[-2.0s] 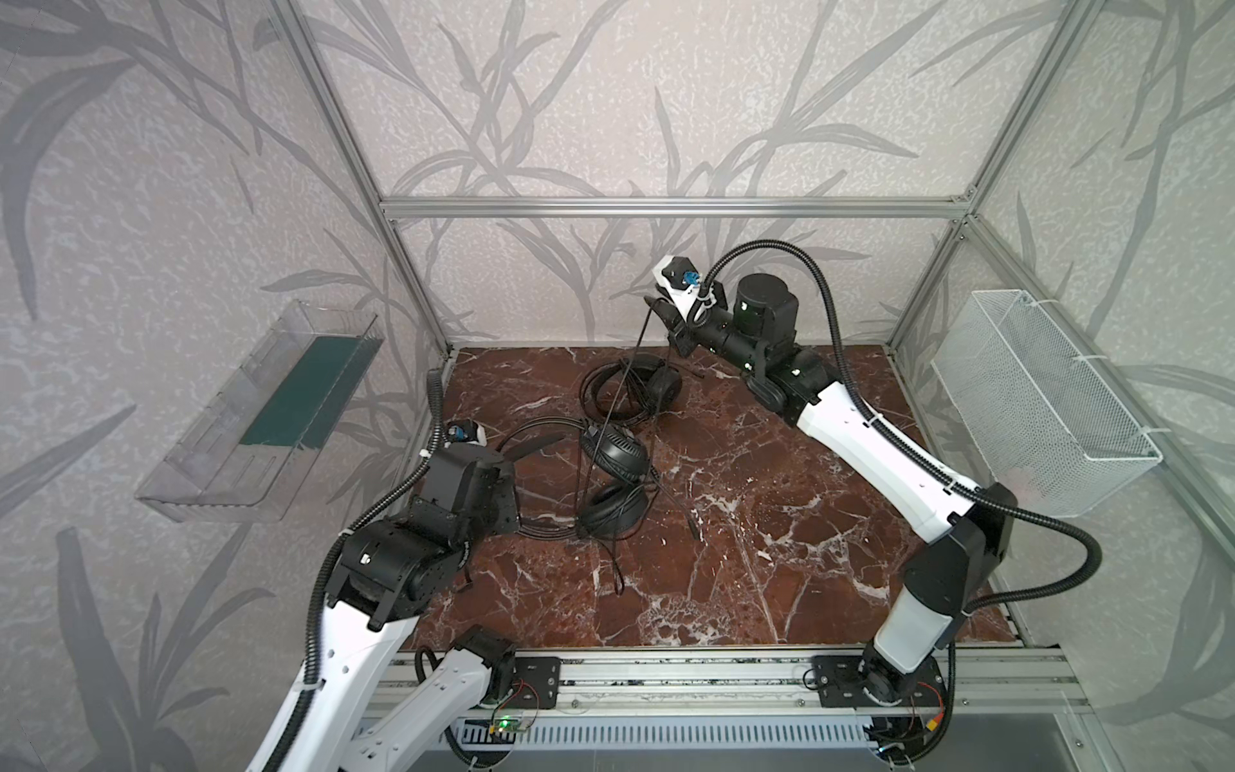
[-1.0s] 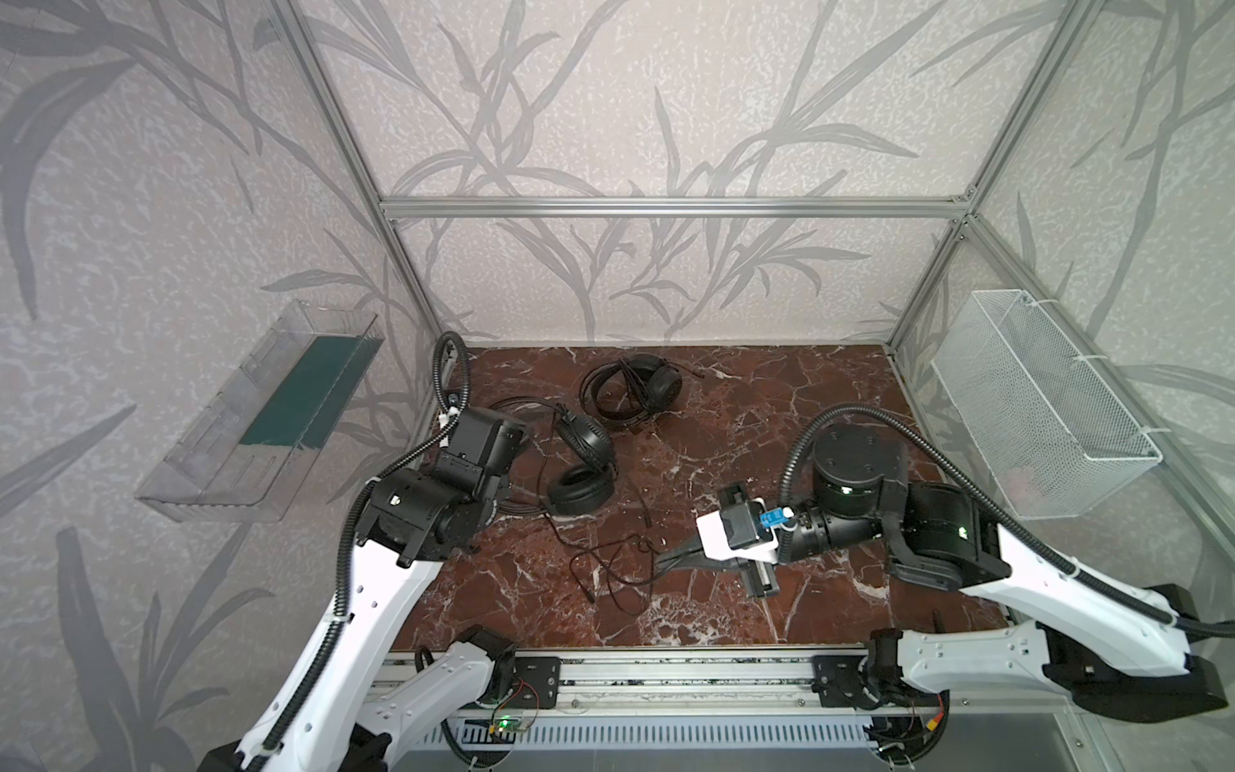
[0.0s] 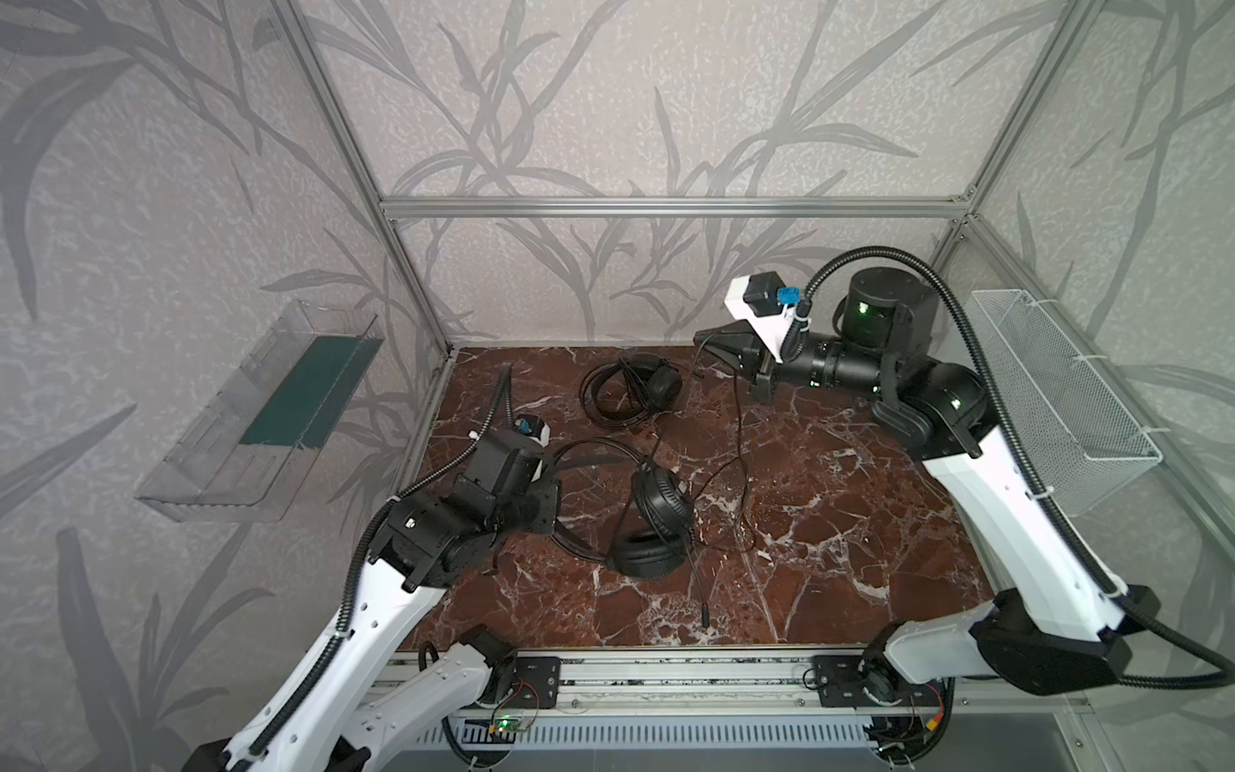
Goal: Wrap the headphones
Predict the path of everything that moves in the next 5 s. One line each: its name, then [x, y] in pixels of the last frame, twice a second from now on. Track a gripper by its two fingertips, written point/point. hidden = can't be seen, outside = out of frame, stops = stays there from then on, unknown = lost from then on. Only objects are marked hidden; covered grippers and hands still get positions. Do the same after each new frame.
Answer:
black headphones with cable: [627, 511] [645, 522] [645, 482] [651, 431] [652, 406] [648, 383] [626, 363] [605, 346] [594, 324] [591, 308] [594, 305]
left gripper: [552, 496]/[552, 508] [566, 505]/[566, 517] [549, 450]/[548, 467] [551, 410]/[549, 428] [552, 394]/[552, 410] [548, 378]/[548, 392] [537, 361]/[537, 374] [530, 351]/[530, 362] [523, 340]/[523, 351] [515, 332]/[515, 343] [515, 330]/[515, 342]
right gripper: [695, 336]/[697, 344] [669, 330]/[671, 336] [653, 384]/[655, 392] [696, 439]/[696, 446] [646, 487]/[648, 493] [628, 488]/[629, 494] [615, 530]/[617, 537] [606, 583]/[606, 597] [619, 618]/[617, 648] [578, 558]/[587, 579] [552, 491]/[564, 511]

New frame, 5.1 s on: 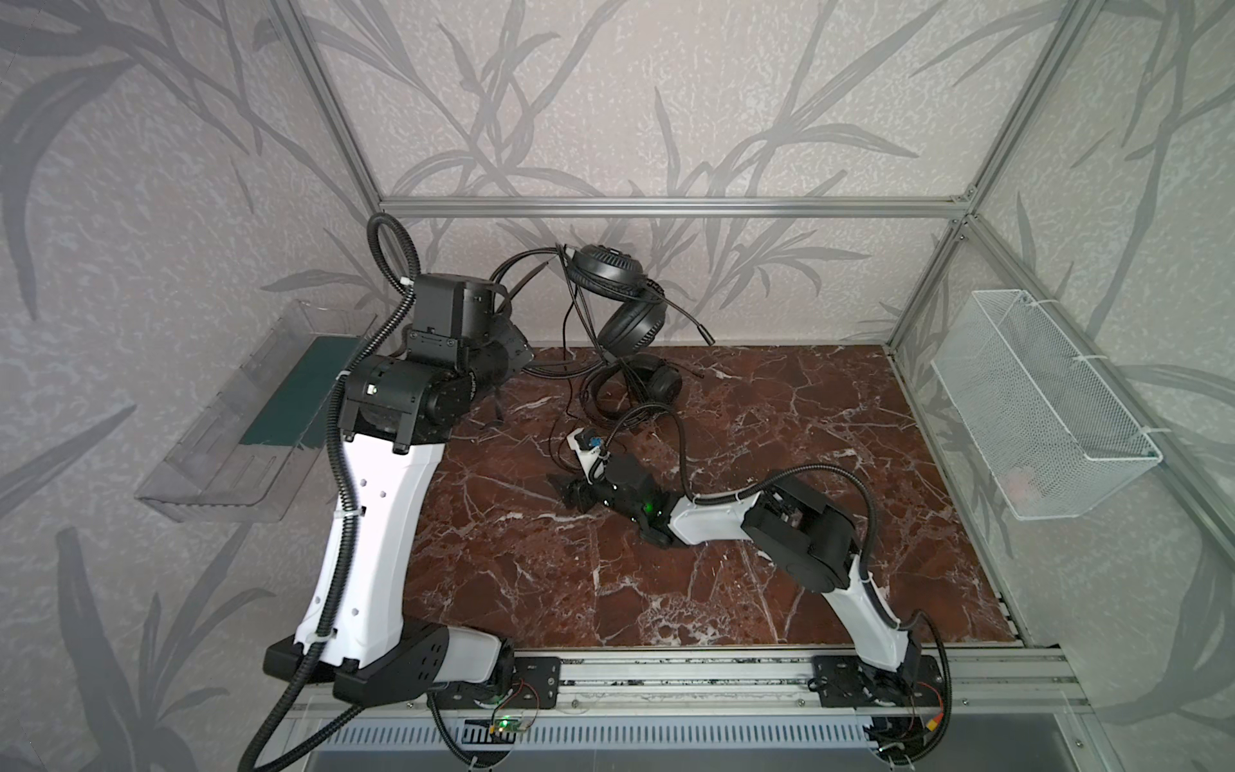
black headphones with cable: [594, 305] [600, 309] [594, 302] [568, 276] [564, 287] [592, 352] [621, 429] [649, 514] [635, 540] [634, 513] [640, 469]
left gripper: [515, 330]/[515, 342] [517, 334]/[517, 345] [513, 328]/[513, 340] [496, 302]/[496, 314] [503, 302]/[503, 313] [539, 355]/[539, 365] [567, 422]/[566, 432] [589, 499]/[588, 509] [561, 516]/[559, 528] [544, 488]/[544, 502] [541, 450]/[541, 466]
right gripper: [548, 477]/[560, 498] [538, 448]/[552, 467] [547, 472]/[552, 480] [605, 592]/[608, 600] [673, 660]/[674, 670] [687, 554]/[687, 564] [725, 379]/[725, 388] [780, 158]/[778, 166] [819, 181]/[817, 189] [768, 309]/[768, 317] [728, 402]/[729, 412]

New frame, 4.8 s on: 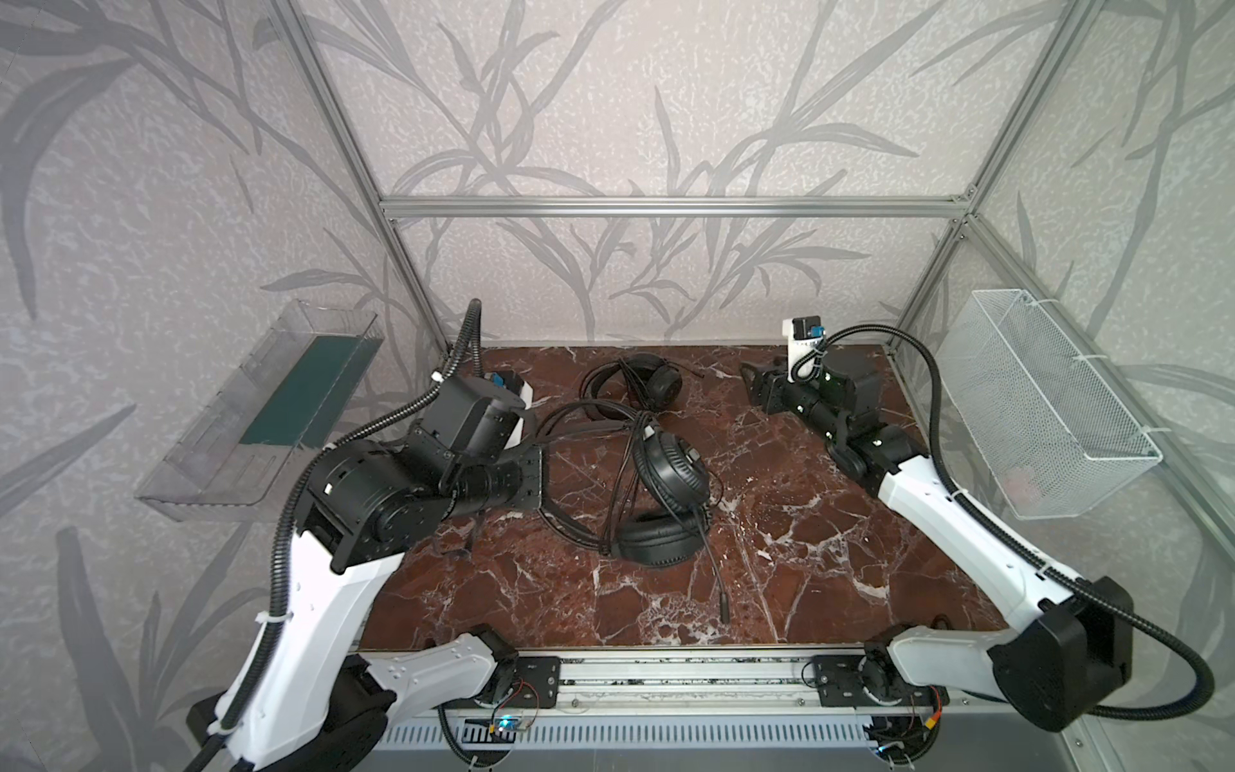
black headphones with cable: [637, 488] [645, 440] [646, 420] [646, 412] [645, 399] [639, 377] [605, 331] [594, 349] [610, 436] [626, 475] [641, 475]
left gripper: [540, 467]/[540, 482] [542, 425]/[542, 441] [542, 409]/[542, 425] [542, 404]/[542, 420] [539, 395]/[539, 411] [532, 379]/[532, 394] [513, 345]/[513, 358] [518, 358]/[518, 370] [543, 433]/[542, 443] [560, 470]/[558, 480] [569, 472]/[569, 483]
right gripper: [743, 367]/[745, 376] [706, 455]/[706, 465] [686, 488]/[686, 500] [692, 486]/[703, 515] [667, 482]/[664, 505] [652, 490]/[648, 500] [627, 553]/[628, 559] [636, 562]/[636, 568] [645, 477]/[641, 483] [649, 401]/[644, 407] [662, 349]/[660, 356]

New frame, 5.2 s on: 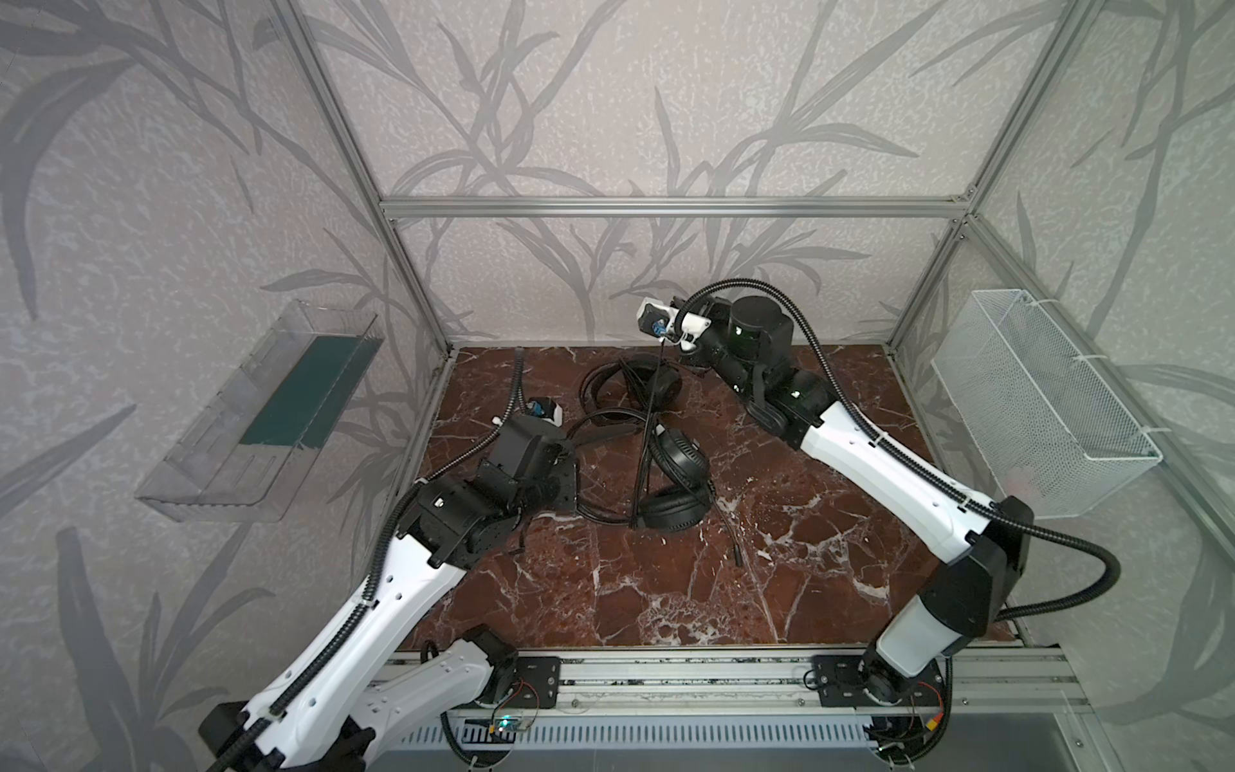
black headphones with cable: [646, 475] [652, 466] [659, 448] [662, 418] [662, 413] [660, 407] [649, 414] [636, 430] [639, 468] [641, 491] [643, 510]
left gripper: [573, 473]/[573, 484] [563, 460]/[563, 474] [564, 433]/[564, 448] [565, 410]/[565, 426] [563, 405]/[563, 421] [562, 401]/[562, 417] [560, 414]/[560, 428] [560, 435]/[560, 448] [571, 471]/[571, 481] [571, 488]/[571, 498] [571, 497]/[571, 507]
right gripper: [668, 328]/[666, 336] [670, 374]/[669, 382] [693, 396]/[693, 404] [708, 427]/[708, 435] [710, 450]/[710, 457] [702, 450]/[702, 457] [677, 463]/[677, 471] [640, 480]/[640, 487] [628, 491]/[628, 499] [632, 484]/[632, 492] [640, 464]/[640, 472]

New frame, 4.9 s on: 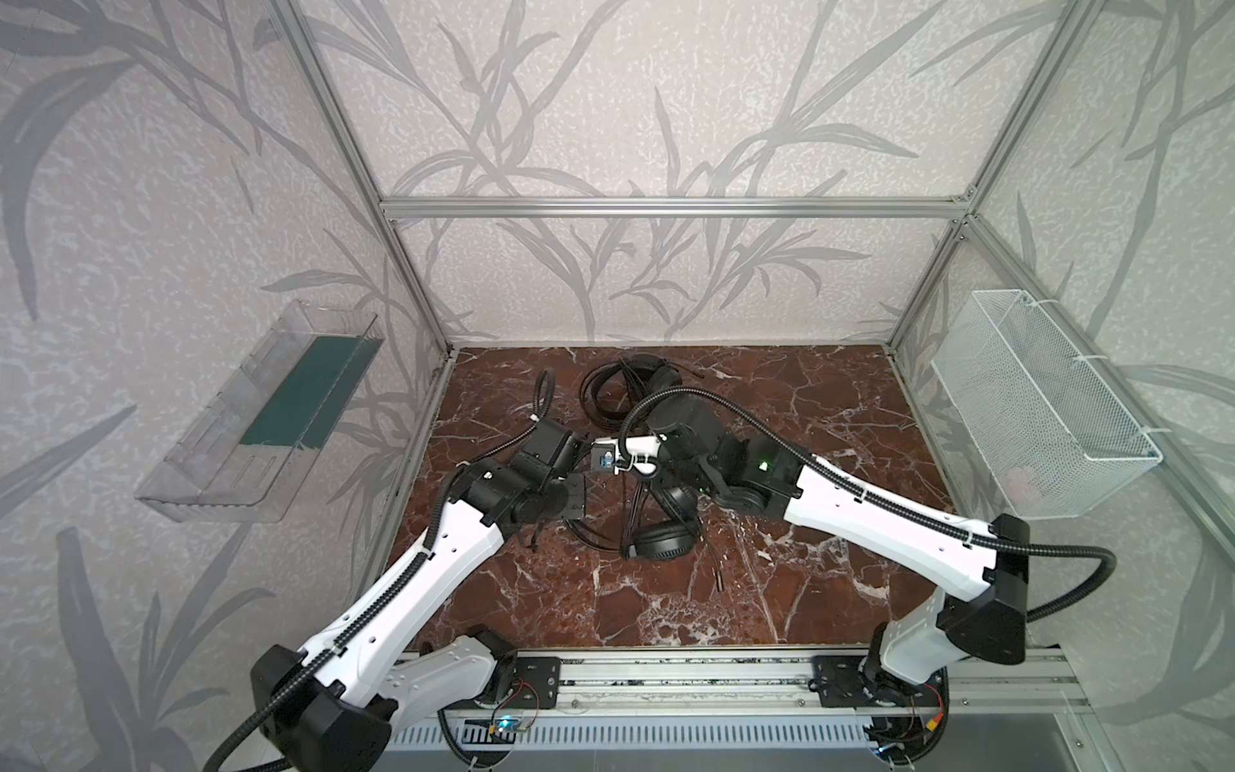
black headphones with cable: [643, 508] [642, 516] [638, 529] [630, 538] [623, 533] [629, 508] [636, 484] stops
left gripper: [571, 496]/[571, 506] [570, 501]/[570, 511] [565, 508]/[564, 520] [556, 517]/[554, 529] [546, 517]/[544, 529] [563, 495]/[558, 504] [579, 473]/[572, 480] [584, 471]/[575, 476] [590, 477]/[565, 482] [600, 452]/[575, 463] [567, 428]/[542, 432]
right gripper: [639, 467]/[639, 475] [643, 459]/[643, 466] [646, 454]/[649, 466] [661, 443]/[671, 463] [691, 425]/[708, 452] [709, 438]/[725, 468] [728, 451]/[741, 485] [731, 455]/[745, 490] [731, 455]/[745, 490] [741, 454]/[753, 488] [783, 448]/[795, 479]

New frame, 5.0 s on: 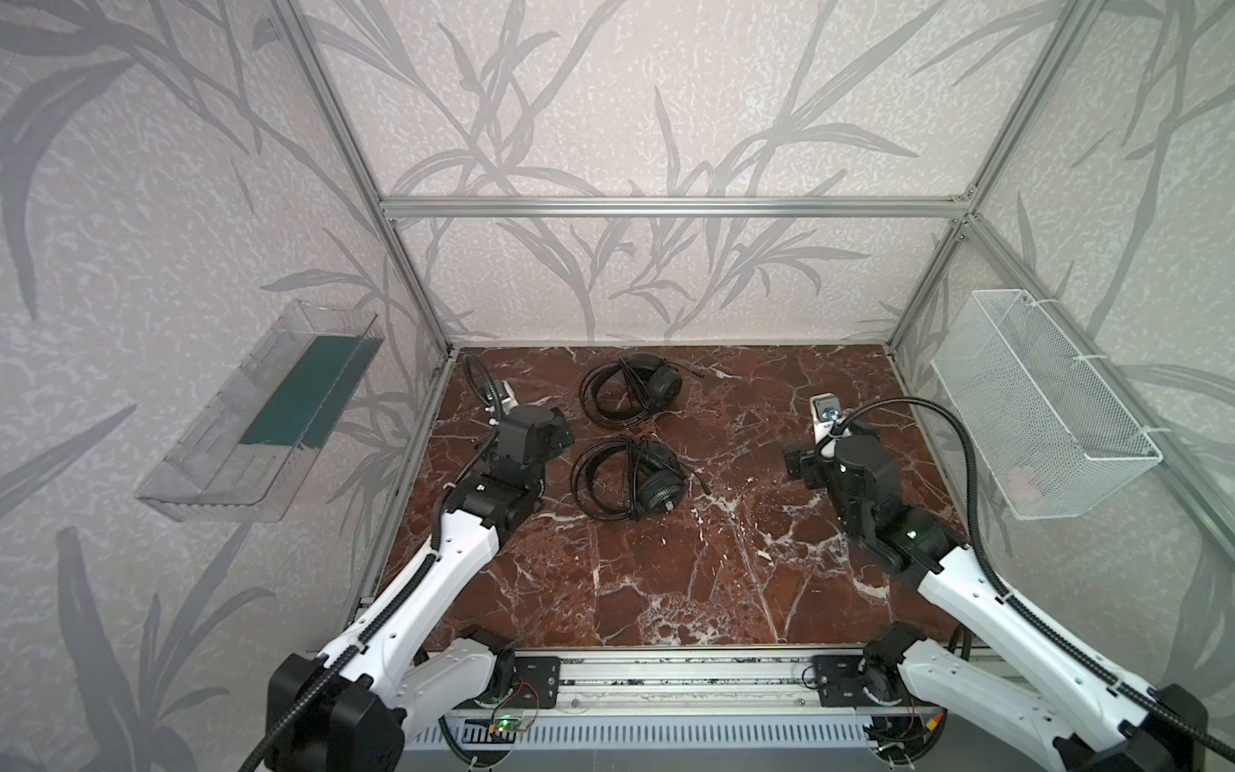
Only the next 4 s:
left gripper: [567, 428]/[542, 432] [554, 438]/[527, 440] [540, 448]/[512, 448] stops
right gripper: [783, 448]/[795, 479] [794, 445]/[807, 475] [804, 443]/[819, 471] stops

